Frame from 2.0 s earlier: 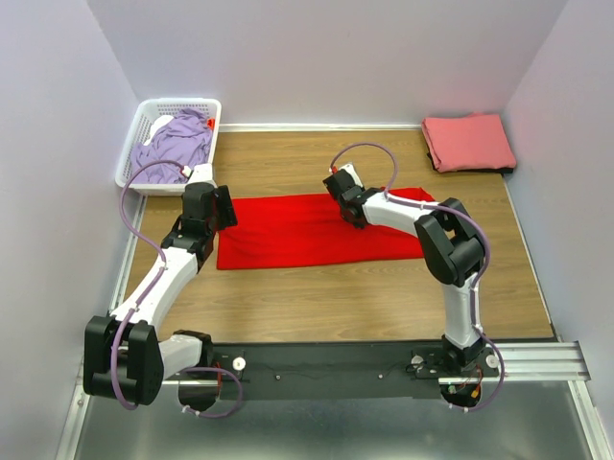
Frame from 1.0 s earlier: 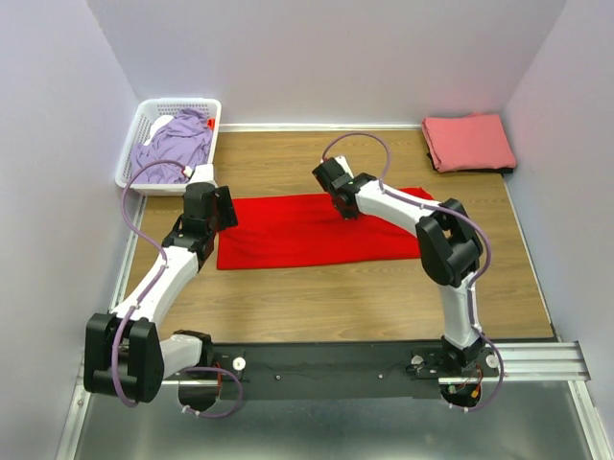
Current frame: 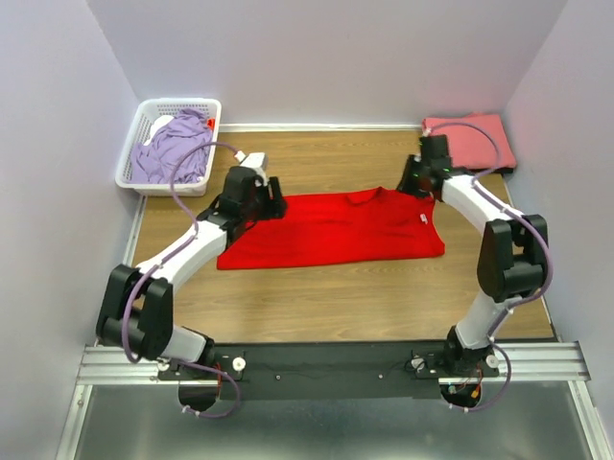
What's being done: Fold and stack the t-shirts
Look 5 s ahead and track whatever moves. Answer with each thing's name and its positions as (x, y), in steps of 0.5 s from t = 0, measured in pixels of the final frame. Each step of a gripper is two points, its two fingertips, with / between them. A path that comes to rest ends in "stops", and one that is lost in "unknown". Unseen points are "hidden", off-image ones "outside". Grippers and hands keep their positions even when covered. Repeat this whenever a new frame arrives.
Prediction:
robot's left gripper: (269, 205)/(286, 205) (338, 195)/(353, 196) (347, 203)/(361, 202) (349, 205)/(361, 204) (351, 203)/(360, 202) (354, 202)/(358, 202) (355, 203)/(356, 203) (352, 201)/(352, 201) (348, 203)/(348, 203) (348, 204)/(348, 204) (349, 223)/(349, 223)
robot's right gripper: (393, 190)/(401, 192) (383, 197)/(387, 200) (381, 200)/(385, 203) (381, 201)/(384, 205) (381, 199)/(383, 203) (381, 197)/(383, 202) (381, 199)/(382, 199) (384, 199)/(384, 199) (398, 193)/(398, 193) (404, 196)/(404, 196) (405, 208)/(405, 208)

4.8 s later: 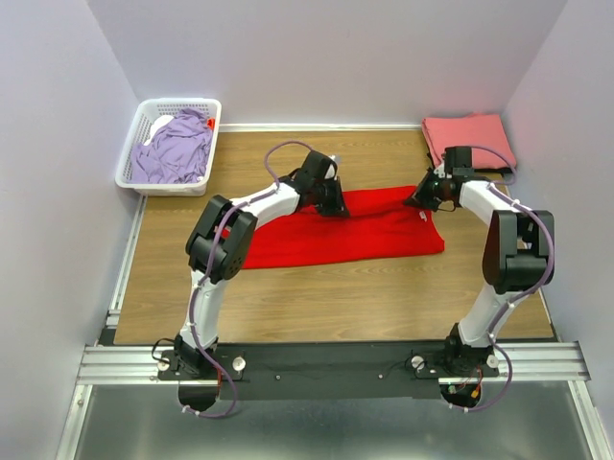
red t-shirt: (330, 227) (330, 227) (330, 227) (327, 227) (318, 228) (331, 246) (336, 251) (336, 251) (336, 251) (334, 247) (340, 224)
robot's left gripper: (348, 216)/(348, 216) (349, 224)/(349, 224) (340, 232)/(348, 231) (293, 202)/(307, 203) (274, 220)/(286, 221) (302, 272)/(314, 273) (293, 231)/(310, 229) (232, 218)/(255, 214) (232, 216)/(255, 214) (233, 215)/(256, 213) (237, 217)/(261, 216)
robot's right gripper: (405, 203)/(405, 203) (407, 216)/(407, 216) (410, 215)/(414, 218) (405, 223)/(410, 227) (398, 224)/(402, 230) (374, 163)/(379, 170) (365, 158)/(372, 164) (318, 213)/(324, 219) (329, 186)/(336, 191) (350, 191)/(352, 192) (354, 152)/(358, 156)

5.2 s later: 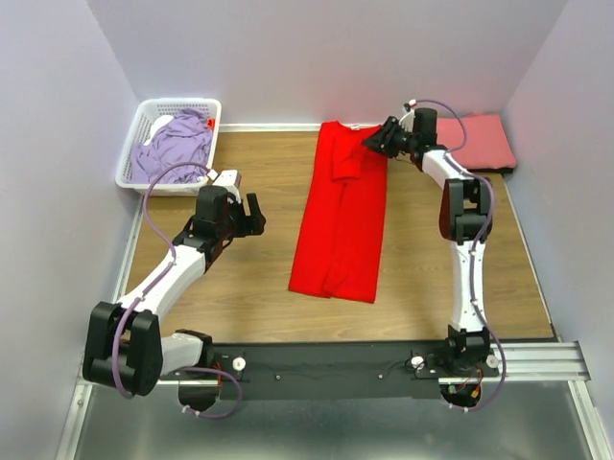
red t-shirt: (342, 214) (342, 214) (343, 214) (343, 215) (341, 219) (341, 219) (341, 219) (341, 219) (342, 220) (342, 220) (341, 228)
robot's left gripper: (240, 220)/(264, 219) (257, 236)/(277, 237) (291, 265)/(302, 267) (303, 279)/(311, 280) (292, 290)/(302, 292) (277, 284)/(297, 286) (271, 283)/(292, 284) (270, 285)/(291, 286) (277, 288)/(296, 291) (288, 294)/(297, 296) (296, 298)/(298, 299)
robot's right gripper: (359, 145)/(365, 150) (351, 221)/(357, 223) (361, 281)/(364, 282) (373, 298)/(375, 299) (386, 307)/(388, 308) (378, 298)/(390, 302) (366, 306)/(378, 310) (367, 304)/(374, 306) (374, 307)/(374, 307) stops

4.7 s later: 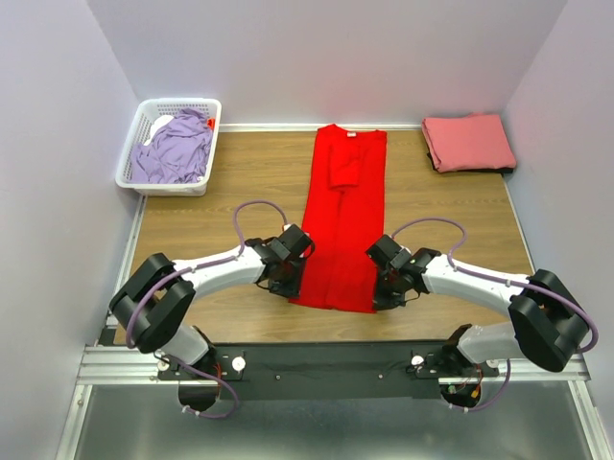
red t-shirt: (342, 220) (341, 233) (340, 231) (343, 218) (345, 210) (344, 207) (343, 206) (343, 206) (342, 209) (335, 222) (334, 224)
robot's left gripper: (290, 296)/(298, 297) (297, 302)/(297, 302) (295, 319)/(295, 319) (307, 246)/(307, 246) (310, 222)/(310, 222) (307, 218)/(307, 218) (294, 220)/(305, 220) (331, 235)/(333, 236) (332, 251)/(334, 252) (320, 269)/(322, 269) (312, 265)/(314, 265)
robot's right gripper: (375, 307)/(375, 307) (378, 311)/(378, 311) (388, 323)/(388, 323) (395, 251)/(395, 251) (392, 222)/(392, 222) (388, 217)/(388, 217) (383, 213)/(390, 213) (360, 222)/(360, 222) (353, 226)/(353, 226) (345, 190)/(348, 190) (314, 234)/(316, 233)

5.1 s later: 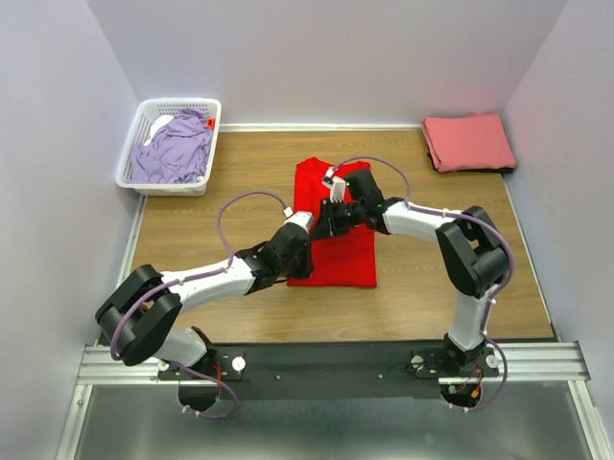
robot's left gripper: (311, 267)/(313, 268) (310, 276)/(312, 276) (301, 243)/(302, 243) (304, 227)/(305, 227) (298, 226)/(298, 226) (309, 257)/(309, 257) (295, 267)/(295, 267) (279, 251)/(280, 251) (239, 221)/(266, 217) (260, 256)/(287, 255) (267, 265)/(294, 265)
robot's right gripper: (310, 238)/(312, 238) (310, 221)/(311, 221) (331, 208)/(332, 208) (351, 228)/(352, 229) (365, 226)/(366, 228) (343, 270)/(344, 272) (352, 278)/(354, 280) (358, 268)/(360, 271) (376, 251)/(388, 256) (376, 285)/(392, 287) (373, 282)/(388, 284)

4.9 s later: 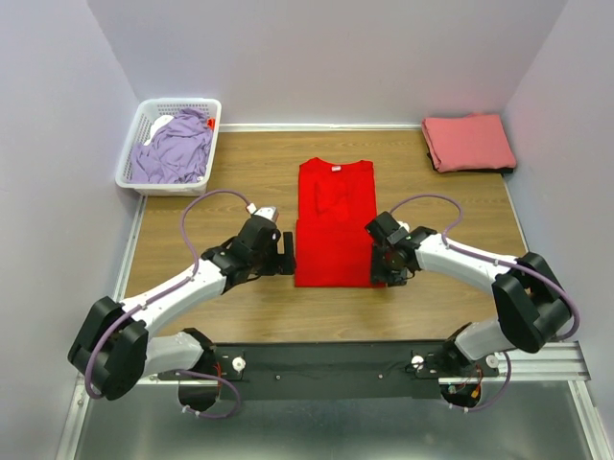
red t-shirt: (339, 225) (338, 225) (338, 225) (337, 225) (337, 224) (337, 224) (337, 224) (336, 225) (334, 242) (334, 246) (333, 230)
robot's left gripper: (267, 264)/(294, 265) (270, 268)/(295, 270) (276, 275)/(300, 278) (287, 282)/(306, 286) (288, 282)/(304, 285) (288, 279)/(304, 282) (289, 277)/(306, 280) (303, 277)/(303, 277) (295, 306)/(295, 306) (290, 280)/(290, 280) (291, 242)/(291, 242)
robot's right gripper: (373, 282)/(388, 284) (376, 282)/(382, 283) (376, 283)/(376, 283) (374, 282)/(374, 282) (373, 282)/(373, 282) (373, 282)/(373, 282) (373, 282)/(373, 282) (371, 283)/(371, 283) (374, 310)/(374, 310) (379, 266)/(379, 266) (380, 228)/(380, 228)

